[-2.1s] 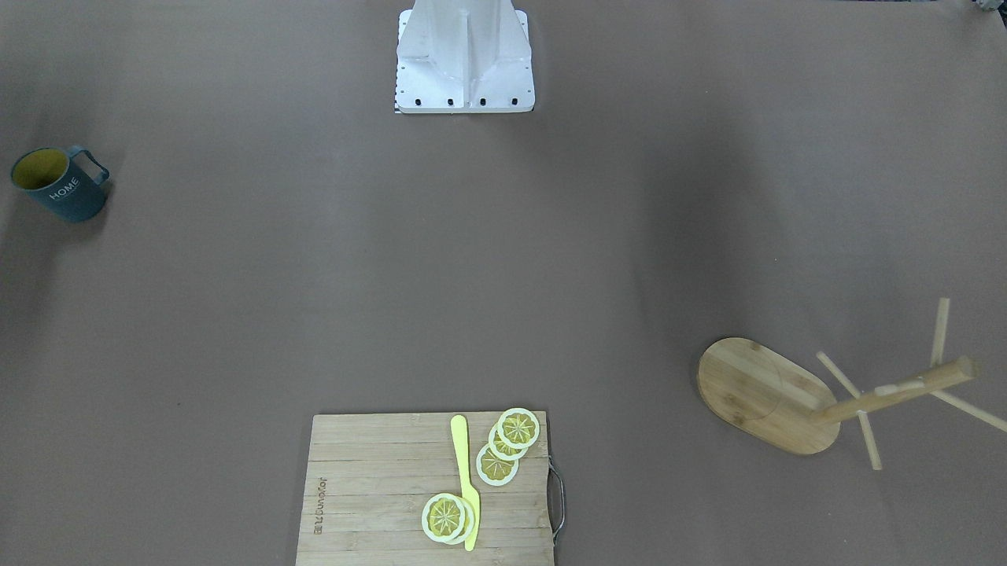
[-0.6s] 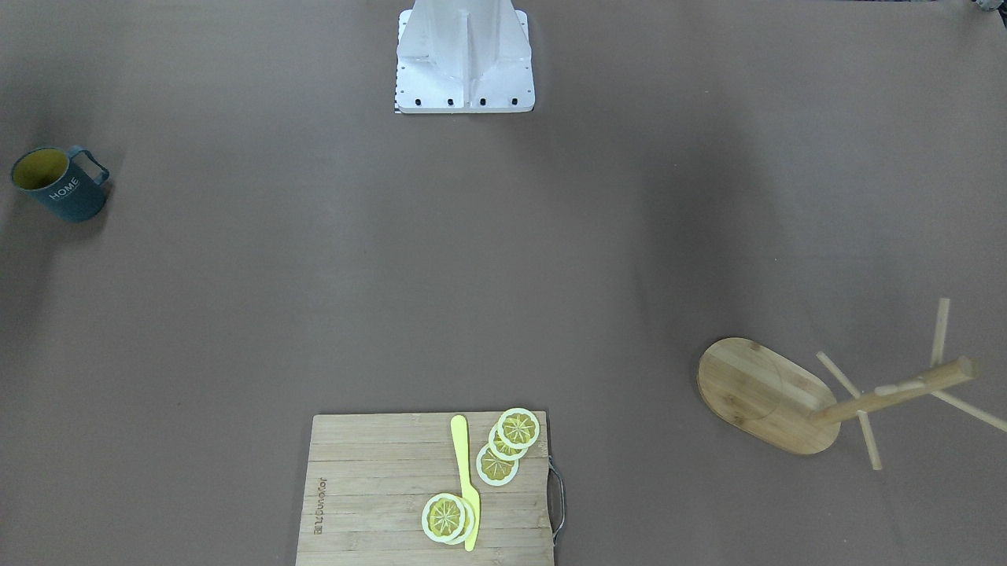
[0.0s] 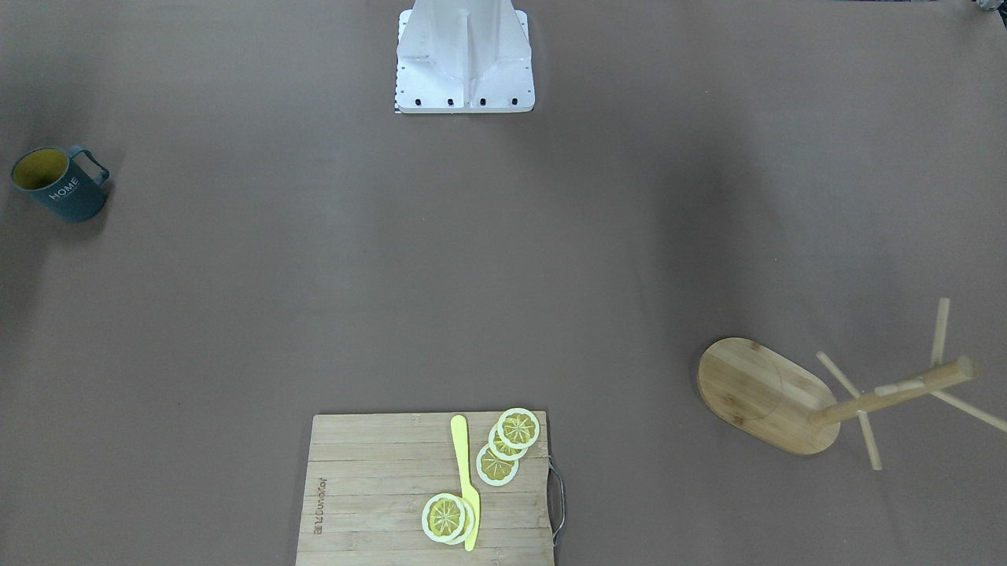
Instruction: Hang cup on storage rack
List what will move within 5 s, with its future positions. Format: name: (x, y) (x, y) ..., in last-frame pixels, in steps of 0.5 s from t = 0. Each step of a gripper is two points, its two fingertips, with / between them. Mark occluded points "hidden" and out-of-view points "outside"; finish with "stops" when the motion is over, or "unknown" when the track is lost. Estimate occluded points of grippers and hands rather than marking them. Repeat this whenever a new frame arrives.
blue mug: (61, 184) (61, 184) (61, 184) (61, 184) (61, 184) (62, 185) (64, 190) (90, 212) (146, 255) (212, 290) (336, 270)
robot's right gripper: outside outside (5, 177)/outside (42, 165)/outside (46, 171)/(1, 180) (42, 177)/(9, 183) (31, 184)/(28, 184) (31, 202)/(28, 203) (76, 252)/(73, 252) (187, 277)/(185, 276) (331, 247)/(329, 245)

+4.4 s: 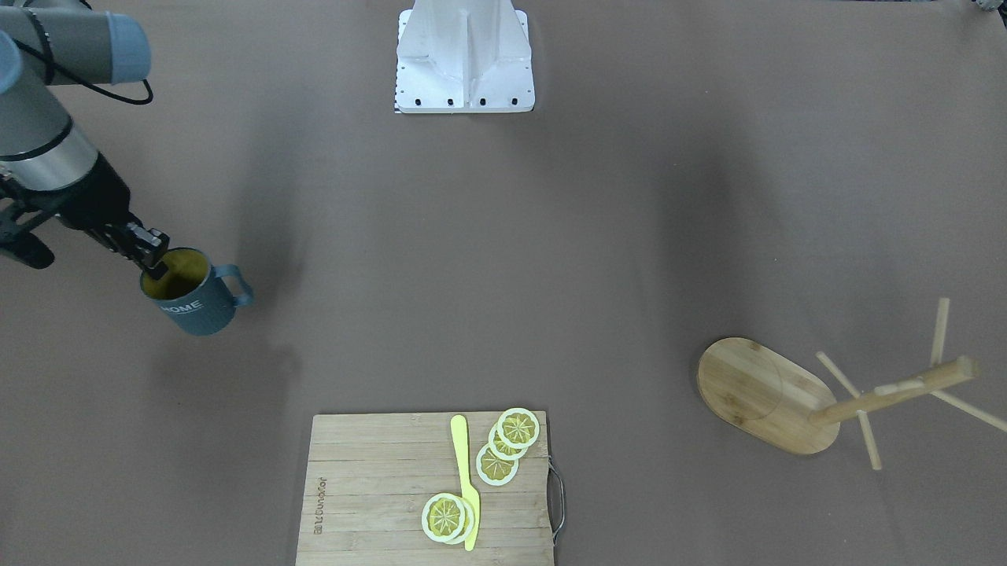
blue mug: (194, 292) (318, 273) (416, 258) (446, 255) (475, 252) stops
robot's left gripper: outside outside outside outside outside outside outside outside/(969, 227) (881, 262)/(824, 231) (734, 274)/(682, 245) (609, 266)/(562, 238)
robot's right gripper: (166, 277)/(164, 276) (314, 251)/(312, 250) (418, 238)/(416, 236) (459, 229)/(458, 227) (461, 228)/(460, 226) (459, 246)/(442, 226) (399, 264)/(351, 231) (263, 299)/(201, 275) (66, 307)/outside outside outside

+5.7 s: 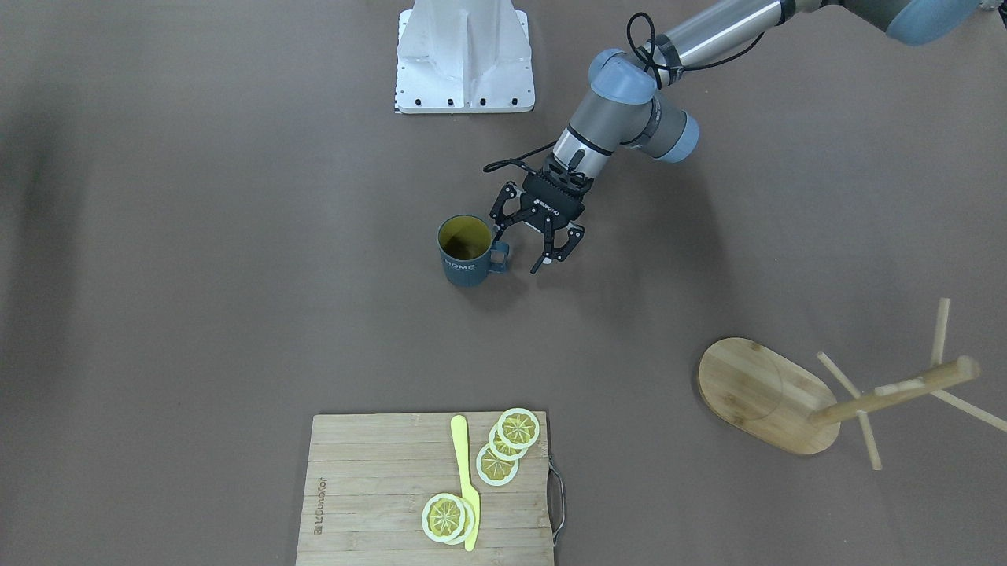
blue mug: (469, 252) (468, 252) (467, 252) (467, 252) (467, 252) (469, 248) (475, 246) (487, 260) (524, 276) (578, 295) (633, 314)
robot's left gripper: (532, 270)/(493, 245) (518, 270)/(495, 255) (513, 268)/(497, 258) (511, 268)/(496, 258) (509, 270)/(495, 260) (503, 268)/(496, 263) (500, 265)/(498, 264) (508, 277)/(506, 275) (549, 302)/(547, 301) (575, 300)/(574, 299) (602, 297)/(602, 297)

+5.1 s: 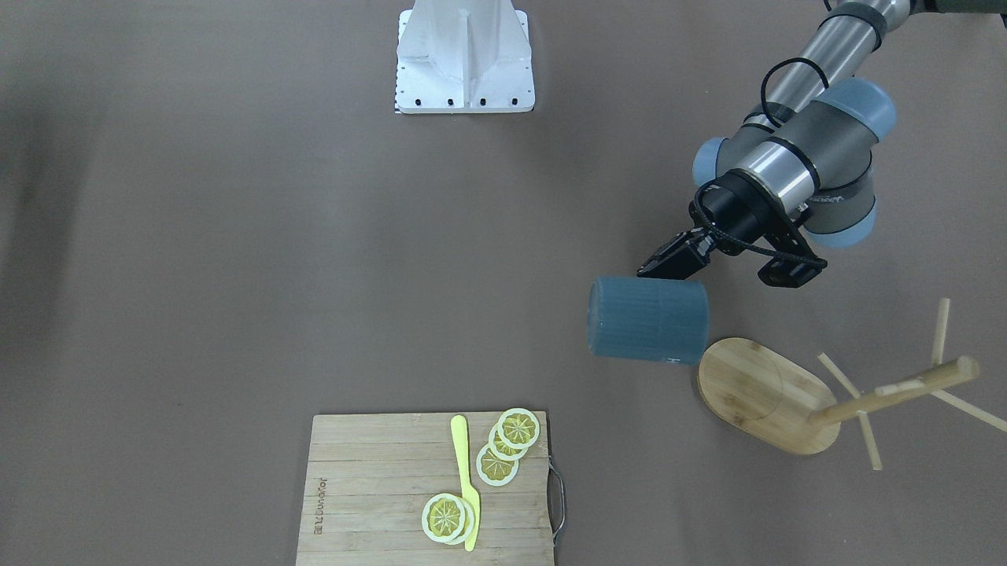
blue mug: (648, 319) (742, 352) (816, 383) (849, 391) (859, 387) stops
robot's left gripper: (616, 305)/(617, 306) (679, 331)/(682, 332) (754, 360)/(757, 361) (779, 366)/(783, 367) (792, 368)/(795, 369) (798, 364)/(801, 365) (796, 355)/(799, 356) (795, 353)/(798, 354) (799, 353)/(802, 354) (781, 345)/(823, 358) (766, 325)/(841, 348)

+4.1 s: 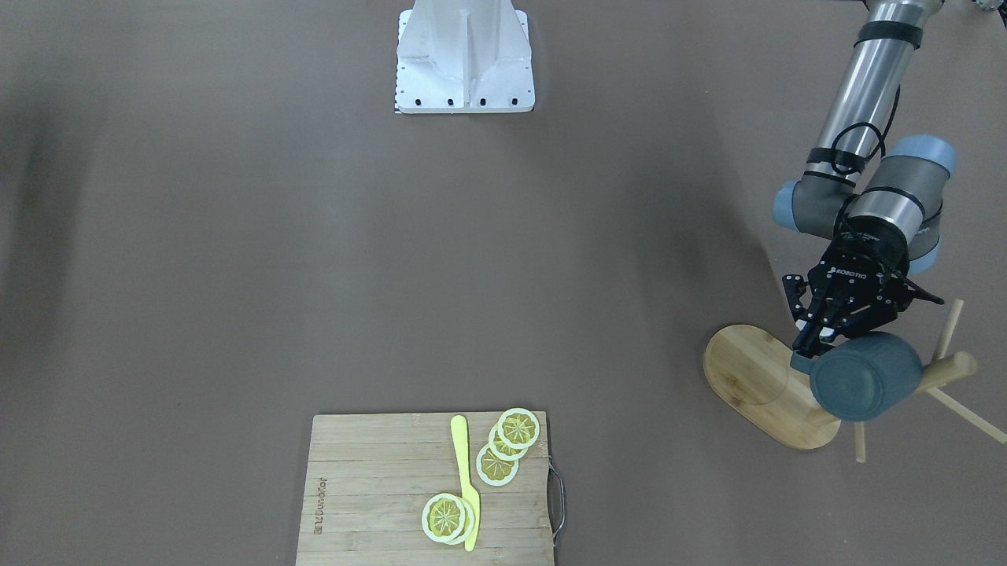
robot's left gripper: (799, 353)/(802, 354) (775, 340)/(831, 358) (762, 318)/(838, 340) (746, 283)/(827, 293) (694, 249)/(748, 227) (700, 222)/(716, 171) (711, 213)/(686, 155) (742, 237)/(696, 189) (804, 268)/(740, 231) (915, 290)/(837, 264) outside/(983, 270)

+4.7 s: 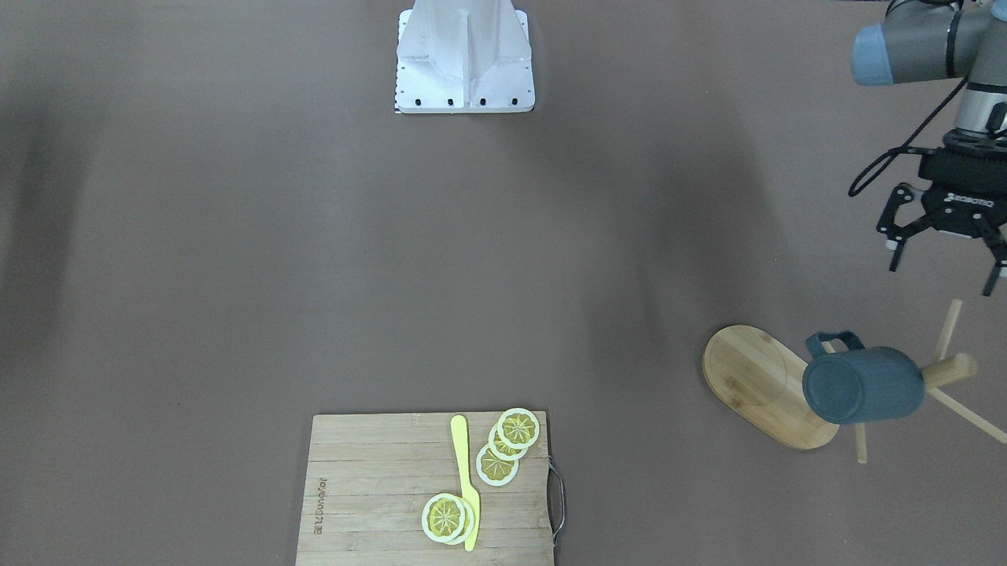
robot's left gripper: (983, 295)/(898, 272) outside outside outside outside outside outside outside outside outside outside

